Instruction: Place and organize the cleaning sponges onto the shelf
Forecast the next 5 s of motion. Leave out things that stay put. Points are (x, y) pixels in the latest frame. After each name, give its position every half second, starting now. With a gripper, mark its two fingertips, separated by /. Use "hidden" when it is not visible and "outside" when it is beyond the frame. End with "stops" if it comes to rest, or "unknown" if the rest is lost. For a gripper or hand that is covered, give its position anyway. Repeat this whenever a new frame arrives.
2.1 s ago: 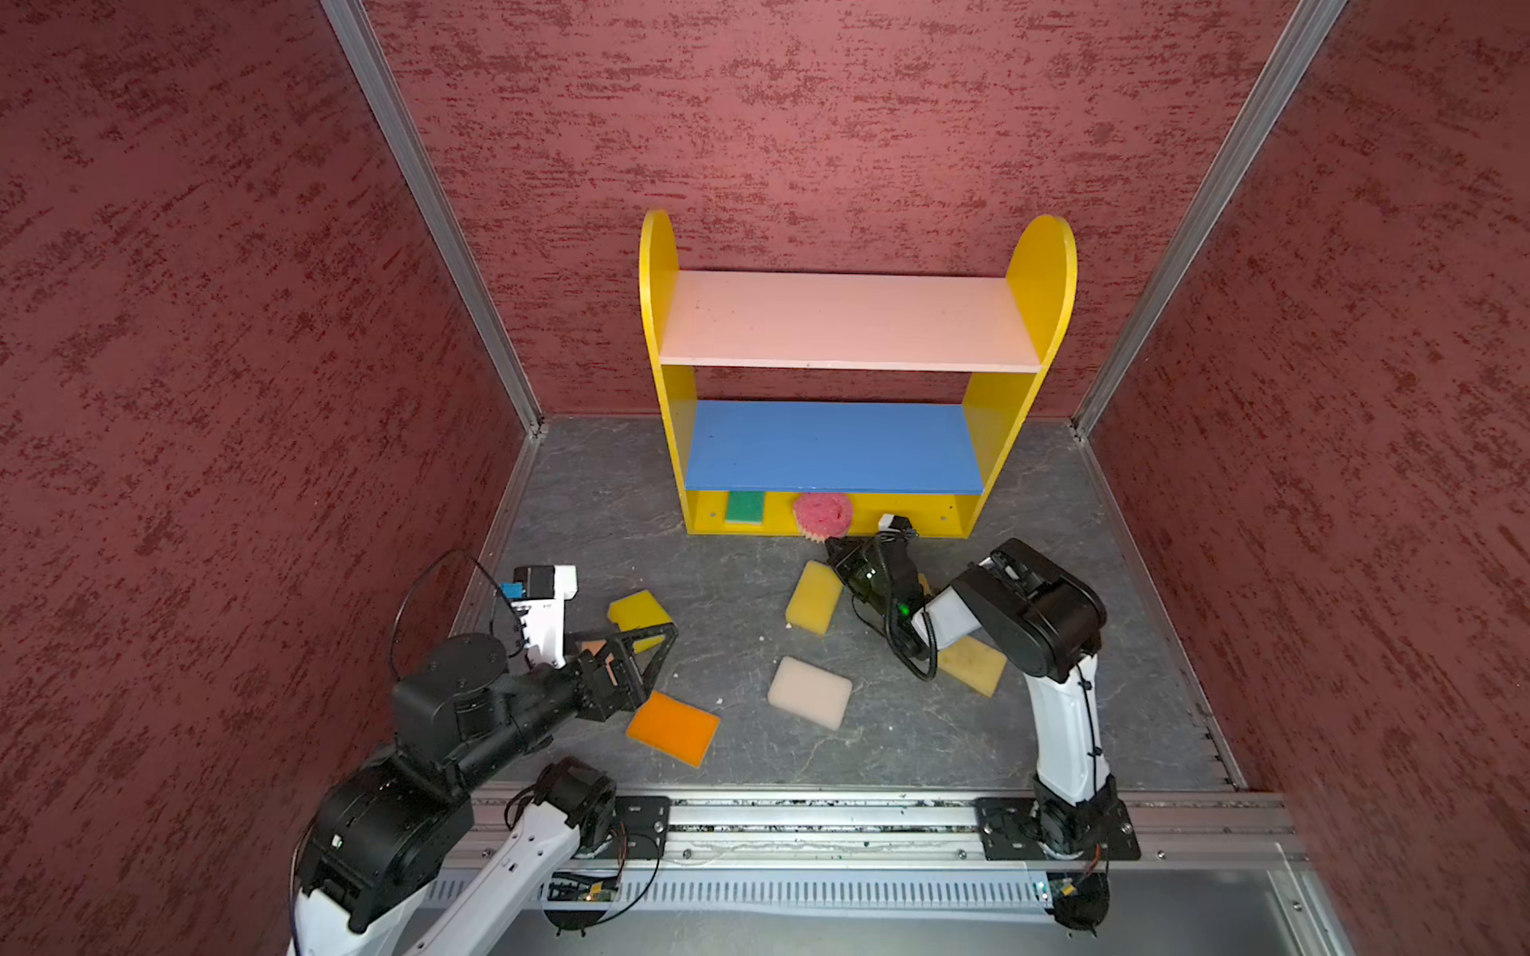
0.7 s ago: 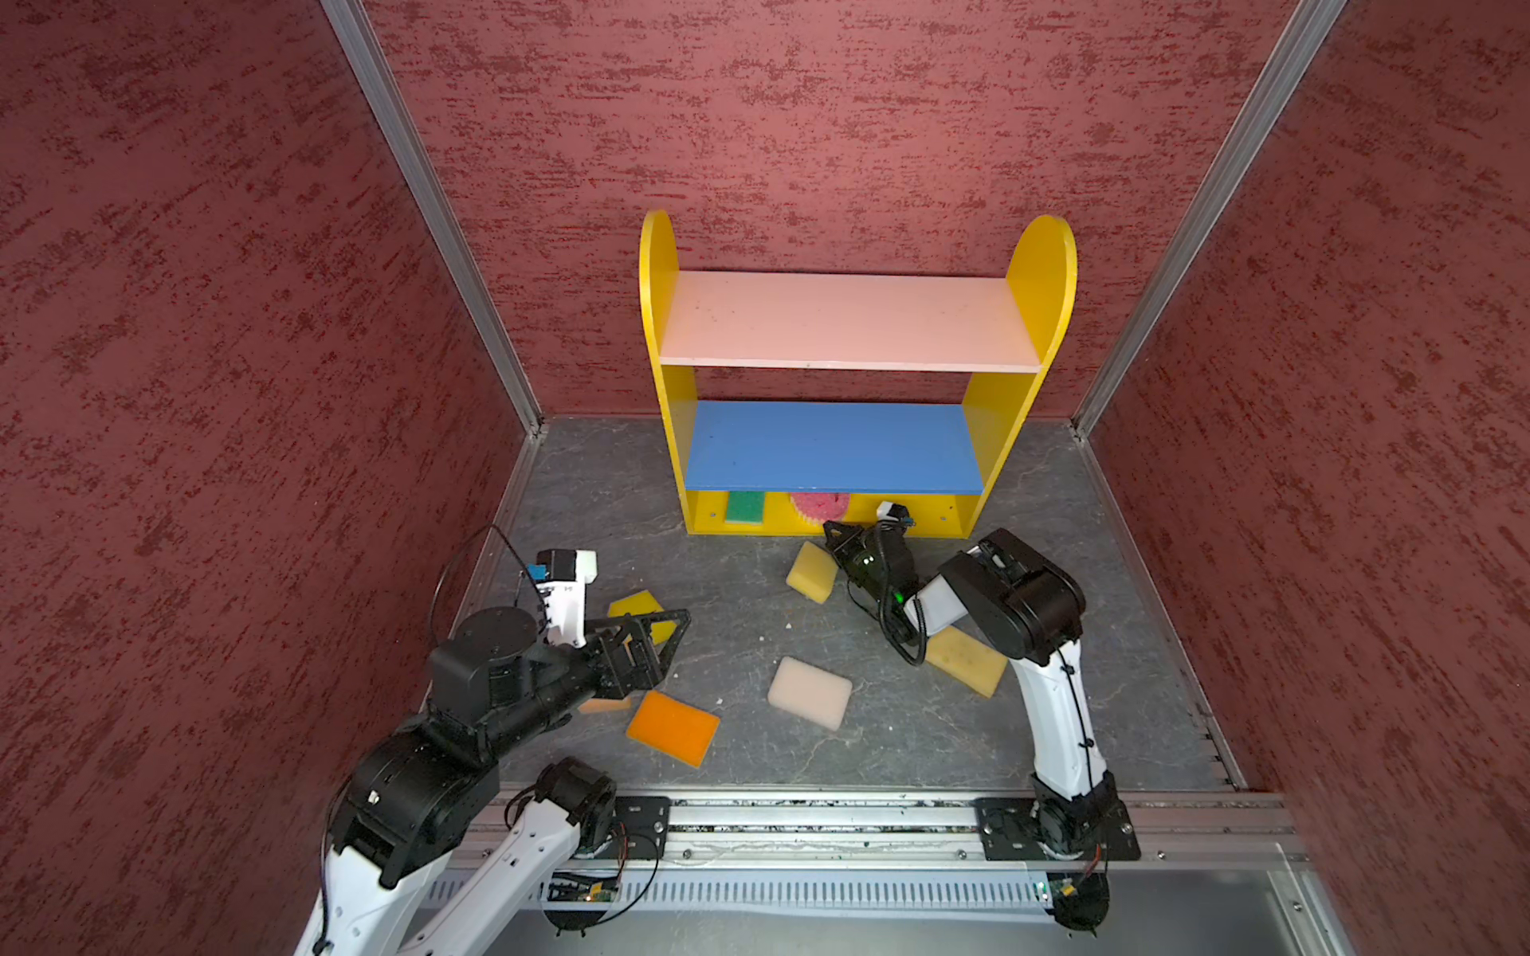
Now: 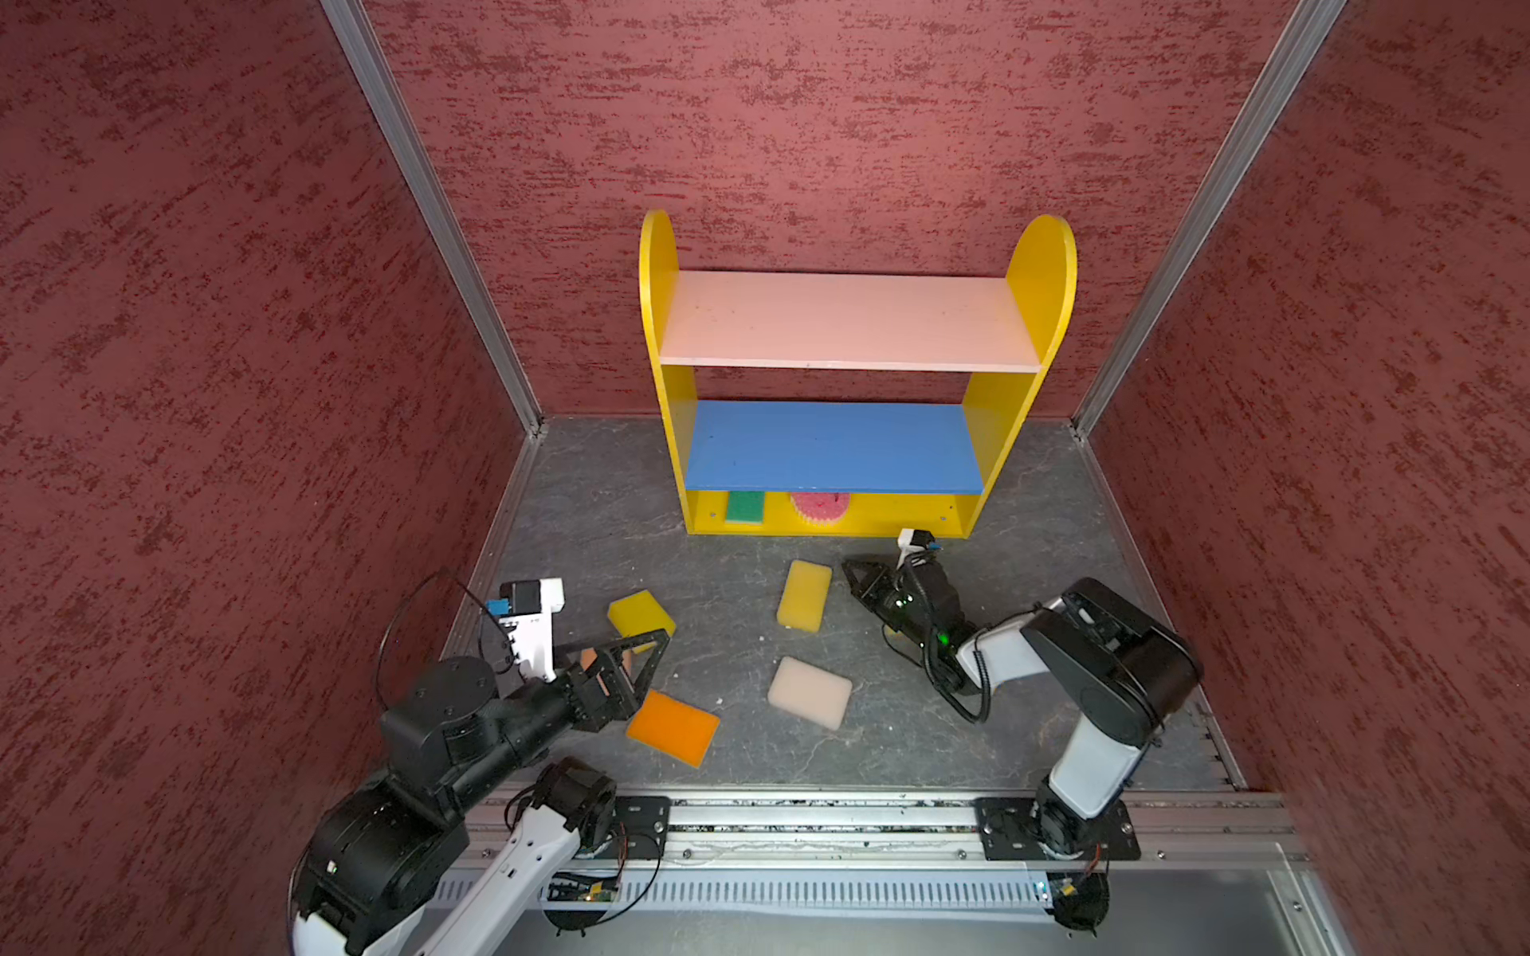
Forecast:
orange rectangular sponge: (674, 729) (674, 729) (674, 729) (674, 729) (674, 729) (674, 729) (674, 729) (672, 729) (670, 726) (713, 657) (752, 586)
bright yellow square sponge: (909, 607) (909, 607) (896, 602) (883, 596) stops
robot's left gripper: (619, 637)/(668, 634) (643, 660)/(690, 647) (699, 624)/(749, 612) (723, 548)/(771, 533) (659, 523)/(700, 494) (585, 562)/(636, 525) (576, 585)/(616, 539) (570, 585)/(607, 538) (576, 587)/(611, 541) (640, 575)/(675, 548) (704, 592)/(746, 576)
robot's right gripper: (846, 562)/(847, 564) (909, 573)/(926, 583) (936, 634)/(989, 657) (888, 613)/(939, 617) (869, 614)/(917, 608) (829, 583)/(868, 577) (754, 654)/(779, 635) (696, 719)/(719, 691) (695, 725)/(703, 714) (742, 661)/(742, 661) (794, 594)/(794, 594)

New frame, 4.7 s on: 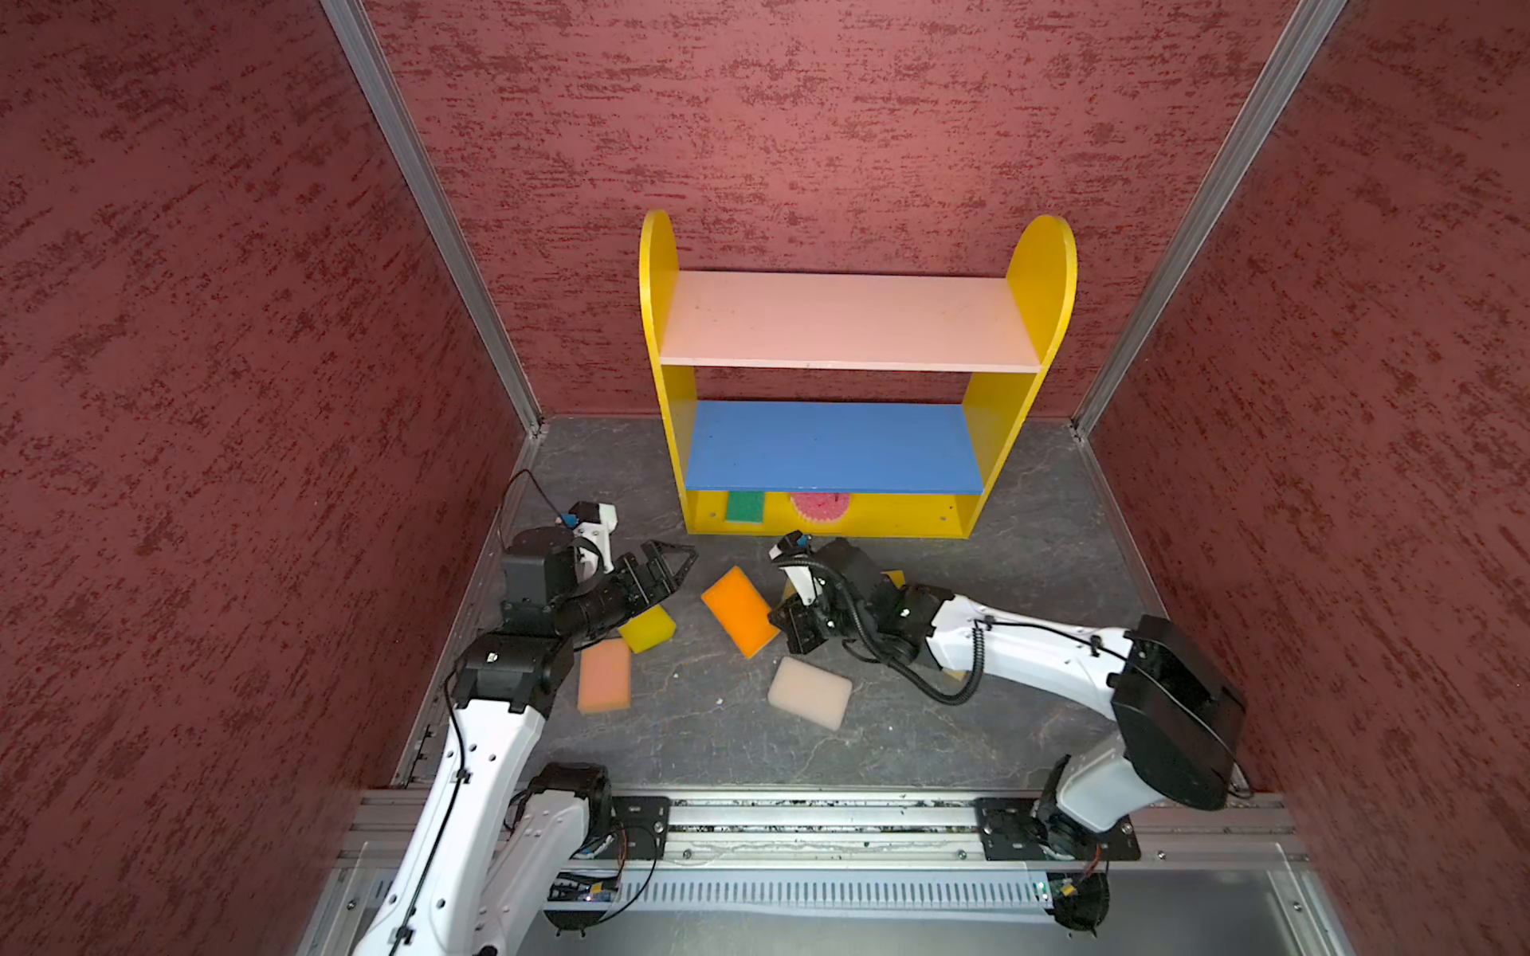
orange rectangular sponge: (741, 612) (760, 569) (757, 550) (764, 550) (772, 540) (782, 528) (789, 532) (813, 555) (875, 547) (886, 535) (887, 516)
robot's left gripper: (658, 577)/(695, 553) (722, 595)/(763, 582) (756, 580)/(795, 569) (777, 558)/(782, 556) (787, 547)/(790, 546) (798, 536)/(801, 535) (791, 546)/(815, 538) (700, 540)/(734, 524) (683, 570)/(714, 548) stops
robot's right gripper: (768, 621)/(768, 621) (799, 578)/(799, 578) (788, 575)/(788, 575) (794, 582)/(807, 580) (795, 571)/(802, 568) (789, 571)/(793, 569) (789, 567)/(789, 567) (817, 589)/(818, 589) (885, 581)/(886, 581) (888, 558)/(889, 559) (884, 539)/(885, 539)

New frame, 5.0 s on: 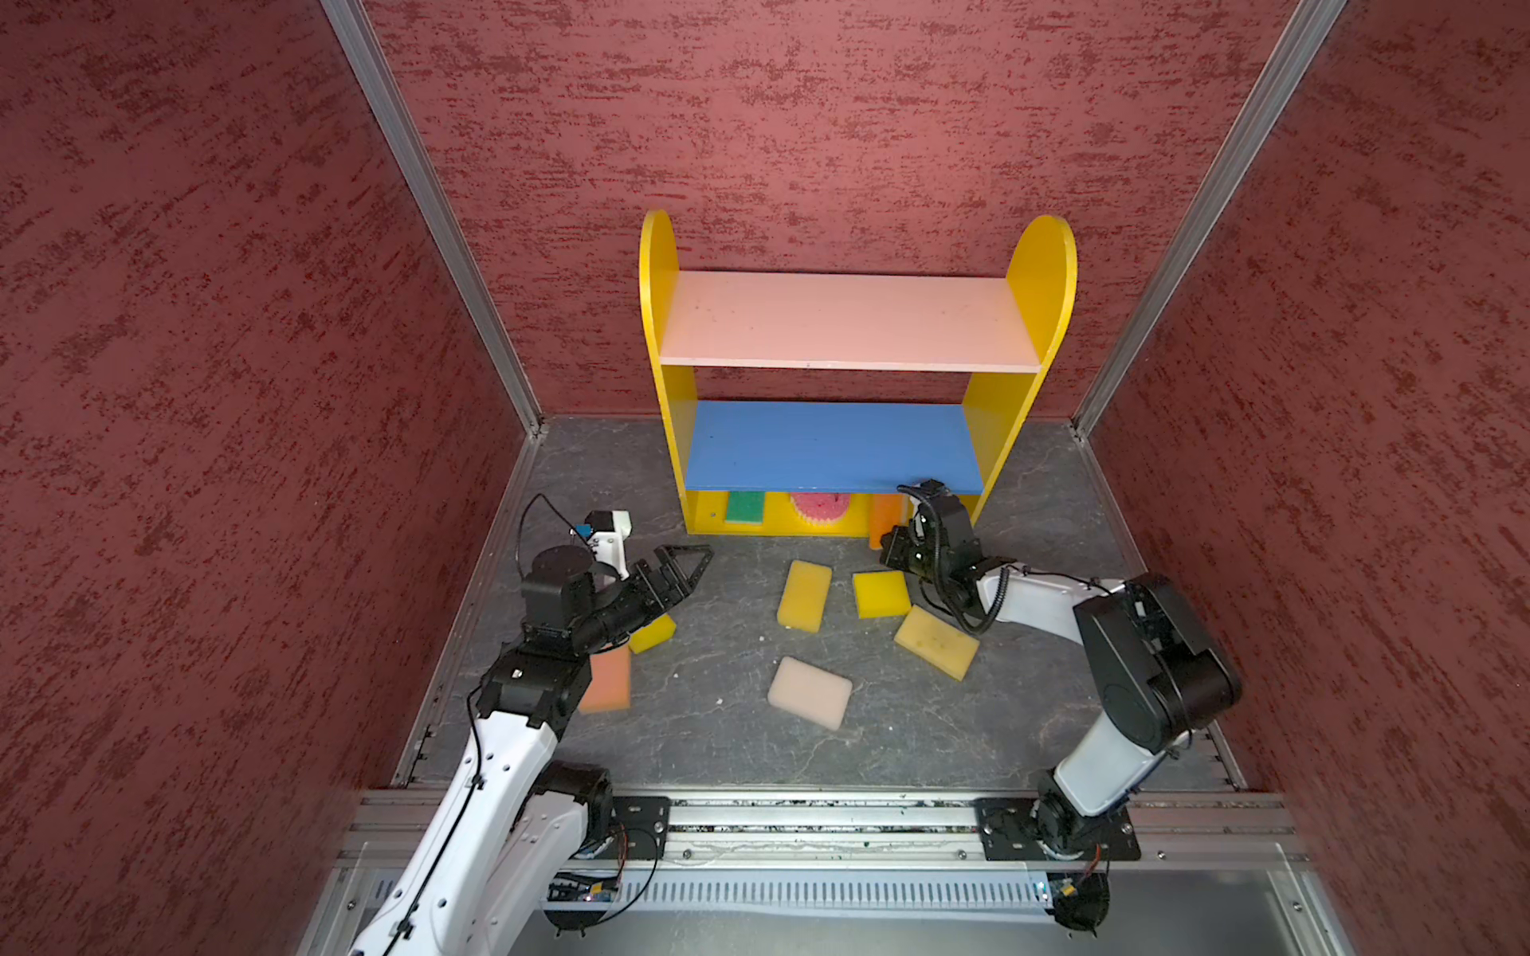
robot's right gripper: (884, 539)/(885, 539) (877, 518)/(883, 519) (877, 514)/(897, 518) (892, 537)/(921, 545) (891, 553)/(891, 553) (882, 551)/(882, 551) (885, 546)/(885, 546) (892, 549)/(892, 549) (889, 548)/(889, 548) (892, 527)/(892, 527) (906, 552)/(906, 552)

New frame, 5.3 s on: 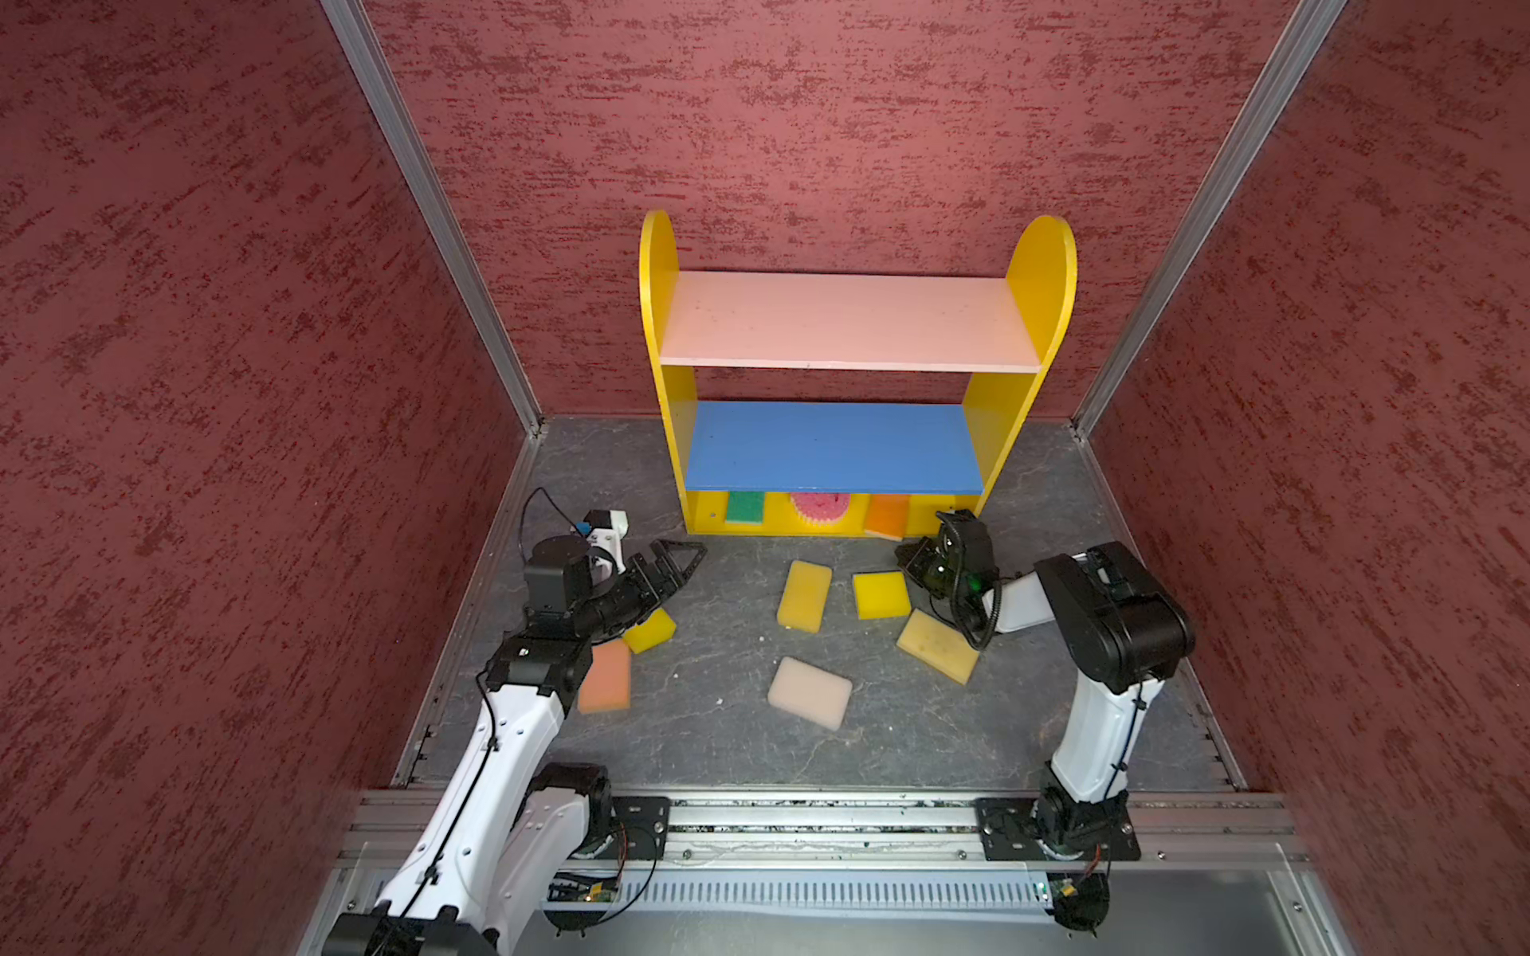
robot's right gripper: (898, 549)/(898, 549) (895, 534)/(895, 534) (901, 532)/(901, 532) (907, 530)/(907, 530) (907, 530)/(907, 530) (910, 534)/(910, 534) (914, 541)/(914, 541) (905, 523)/(905, 523) (900, 521)/(900, 521) (878, 520)/(878, 520) (893, 515)/(893, 515)

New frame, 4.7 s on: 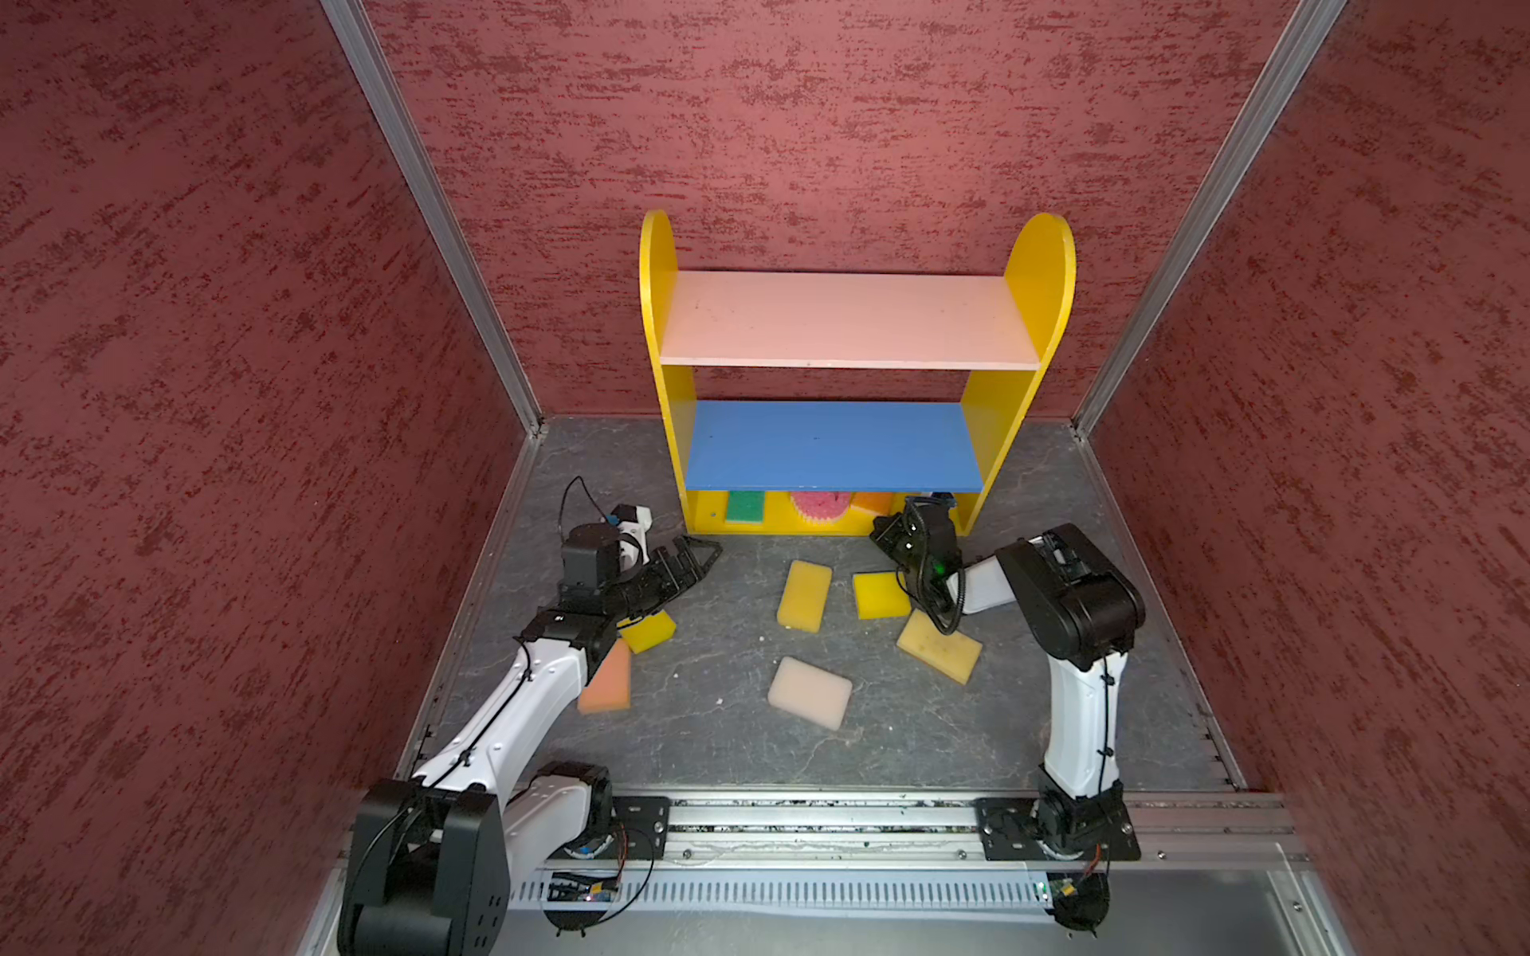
robot's right gripper: (880, 519)/(880, 519) (902, 515)/(902, 515) (910, 513)/(919, 523) (906, 502)/(915, 514) (897, 495)/(904, 505) (899, 500)/(899, 500) (908, 506)/(908, 506) (909, 515)/(909, 515) (908, 518)/(911, 521) (913, 511)/(920, 519) (903, 540)/(903, 540)

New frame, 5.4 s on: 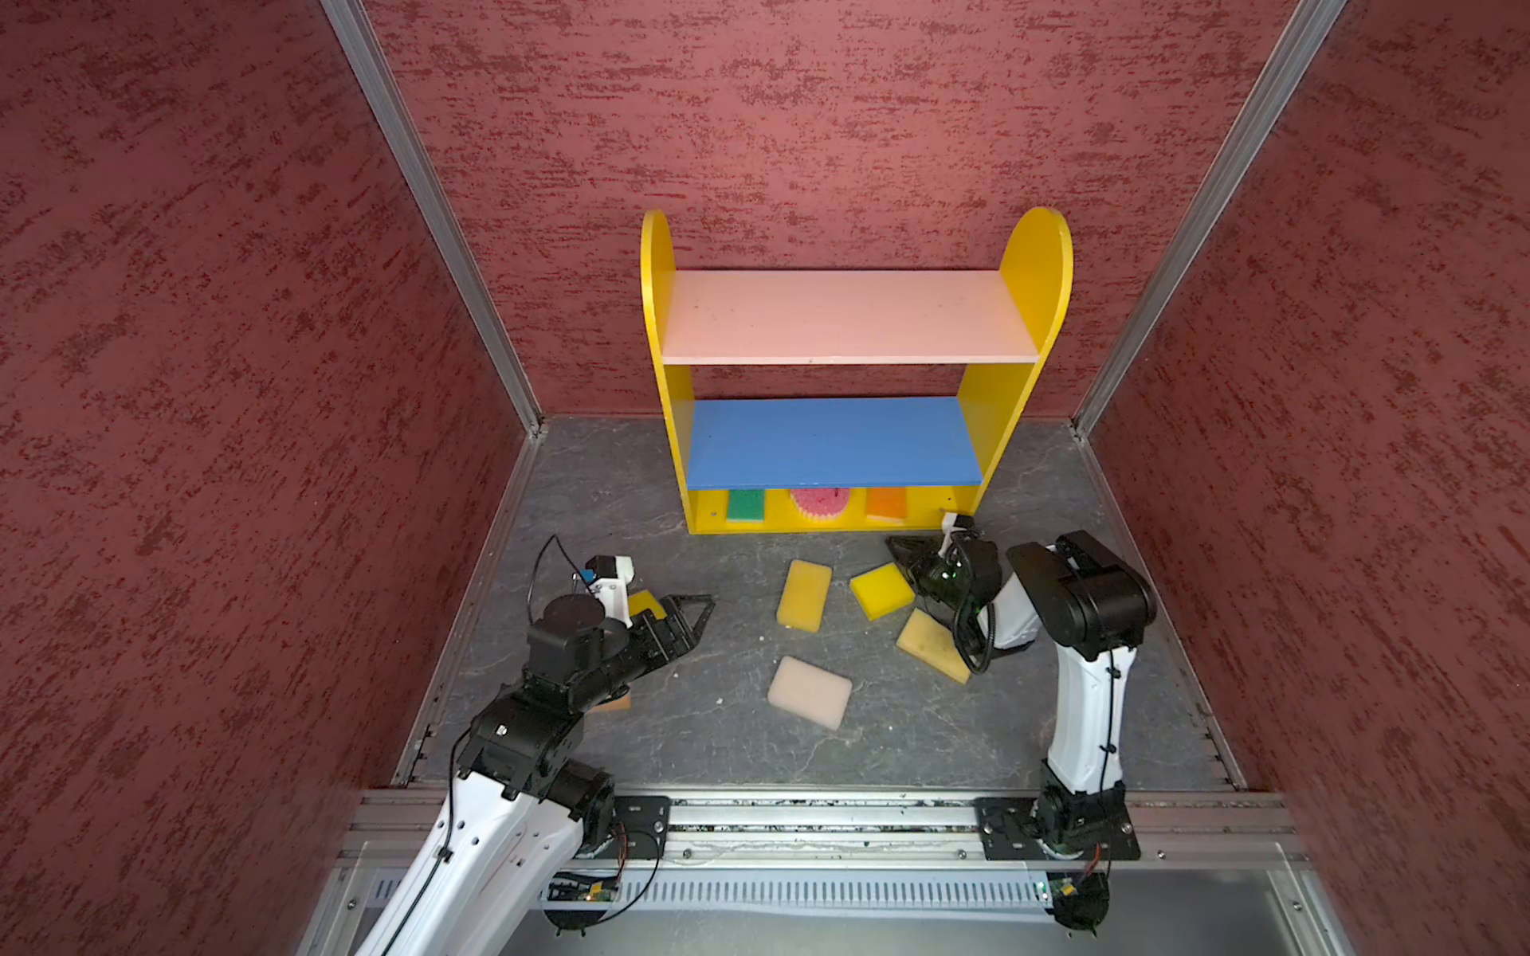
robot's left gripper: (674, 623)/(713, 602) (670, 629)/(711, 605) (669, 627)/(711, 603) (669, 628)/(711, 603) (672, 627)/(715, 603) (689, 642)/(732, 623) (718, 644)/(764, 628) (732, 632)/(777, 618) stops
robot's right gripper: (889, 540)/(889, 540) (899, 534)/(899, 534) (904, 523)/(904, 523) (906, 517)/(906, 517) (917, 525)/(917, 525) (894, 566)/(902, 568) (923, 572)/(942, 578) (915, 565)/(915, 565) (906, 543)/(906, 543) (907, 521)/(907, 521) (909, 518)/(909, 518)

